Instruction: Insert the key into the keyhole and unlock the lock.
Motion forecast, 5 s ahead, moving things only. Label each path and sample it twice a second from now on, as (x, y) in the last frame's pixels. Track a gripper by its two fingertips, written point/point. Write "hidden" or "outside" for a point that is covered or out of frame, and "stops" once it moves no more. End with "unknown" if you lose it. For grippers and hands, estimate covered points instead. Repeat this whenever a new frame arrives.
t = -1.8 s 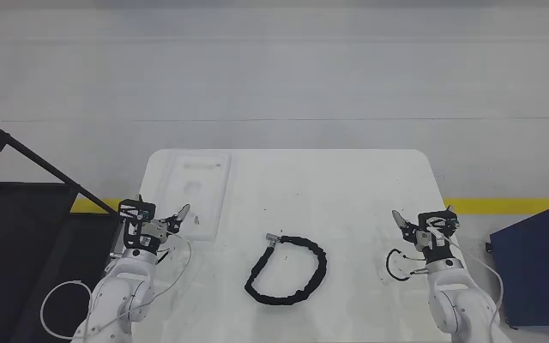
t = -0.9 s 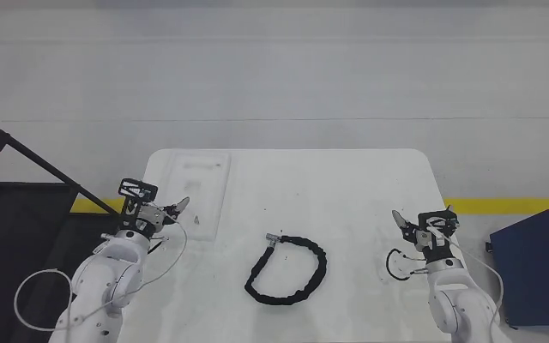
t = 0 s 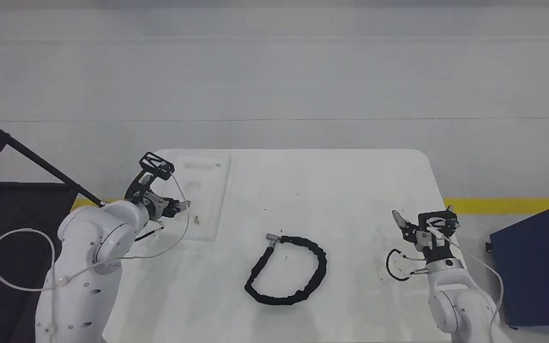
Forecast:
robot's left gripper: (146, 182)/(192, 206) (152, 205)/(197, 217) (170, 212)/(214, 222) (172, 217)/(216, 226) (175, 224)/(212, 227) (185, 222)/(208, 224) (190, 221)/(207, 222) (192, 220)/(205, 220) (195, 223)/(201, 223) (193, 222)/(193, 222) (189, 207)/(189, 207)

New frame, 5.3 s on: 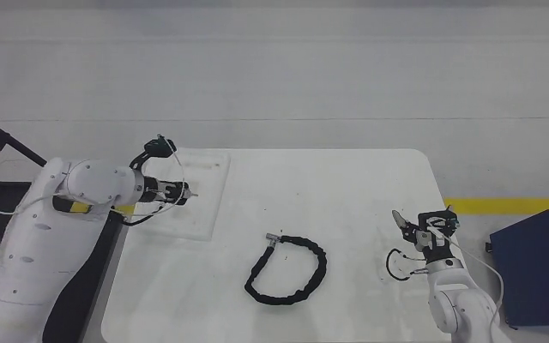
small metal key: (192, 195) (206, 208) (215, 215) stops
robot's left gripper: (191, 196)/(191, 196) (199, 211)/(199, 211) (212, 217)/(212, 217) stops
robot's right gripper: (390, 214)/(445, 208) (390, 214)/(445, 208) (390, 214)/(445, 208) (378, 196)/(434, 171) (317, 225)/(331, 180) stops

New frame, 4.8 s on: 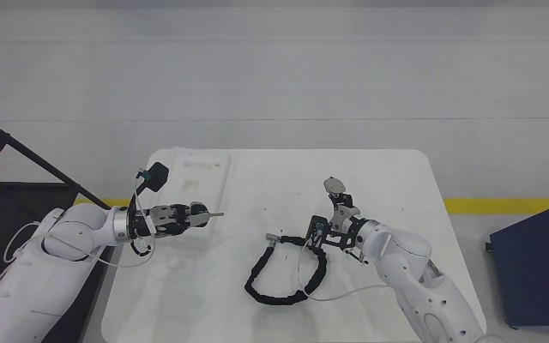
robot's right gripper: (313, 227)/(327, 181) (313, 227)/(327, 181) (313, 227)/(327, 181) (313, 227)/(327, 181) (313, 227)/(327, 181) (313, 227)/(327, 181) (313, 227)/(327, 181) (313, 227)/(327, 181) (313, 227)/(327, 181) (314, 226)/(328, 182) (324, 222)/(323, 207)

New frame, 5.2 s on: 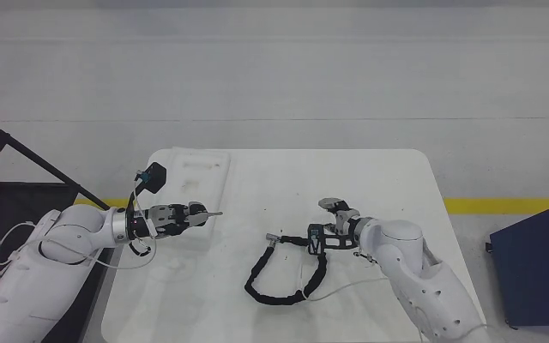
robot's right gripper: (325, 228)/(324, 199) (304, 254)/(285, 210) (288, 262)/(269, 212) (284, 251)/(278, 204) (276, 246)/(277, 199) (282, 258)/(286, 212) (284, 253)/(286, 230) (286, 253)/(288, 231) (284, 252)/(286, 234) (285, 245)/(285, 244) (281, 227)/(282, 226)

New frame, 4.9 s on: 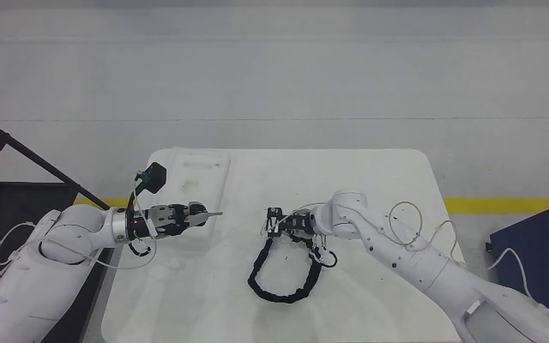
black chain lock with silver cylinder: (285, 267) (282, 268) (272, 274) (269, 274) (269, 269) (284, 257) (287, 255) (282, 256) (276, 257) (270, 261) (265, 268)
robot's right gripper: (281, 231)/(281, 230) (276, 239)/(276, 238) (272, 253)/(272, 251) (268, 255)/(268, 254) (280, 257)/(280, 255) (292, 243)/(292, 242) (292, 243)/(292, 242) (285, 253)/(285, 251) (277, 235)/(277, 233) (277, 235)/(277, 233) (270, 255)/(270, 254)

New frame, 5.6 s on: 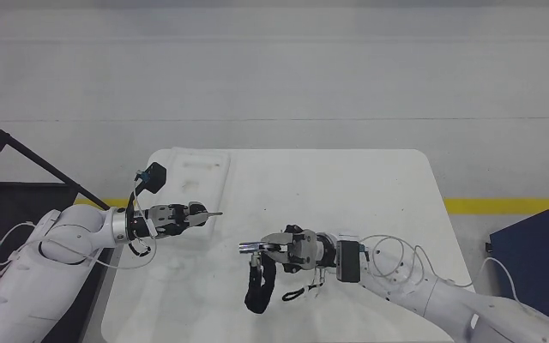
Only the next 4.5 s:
small metal key: (214, 214) (214, 214) (214, 214) (214, 214) (214, 214) (214, 214) (216, 212) (221, 209) (226, 215) (232, 217)
black chain lock with silver cylinder: (259, 276) (261, 265) (263, 260) (266, 261) (268, 263) (273, 252) (276, 246) stops
robot's left gripper: (210, 216)/(210, 217) (210, 216)/(210, 217) (210, 216)/(210, 217) (210, 216)/(210, 217) (210, 216)/(210, 217) (210, 216)/(210, 217) (210, 216)/(210, 217) (219, 211)/(219, 212) (223, 217)/(223, 218) (229, 220)/(229, 220)
robot's right gripper: (265, 250)/(265, 248) (266, 235)/(266, 234) (266, 235)/(266, 234) (266, 235)/(266, 233) (271, 236)/(271, 234) (277, 220)/(278, 219) (281, 218)/(282, 217) stops

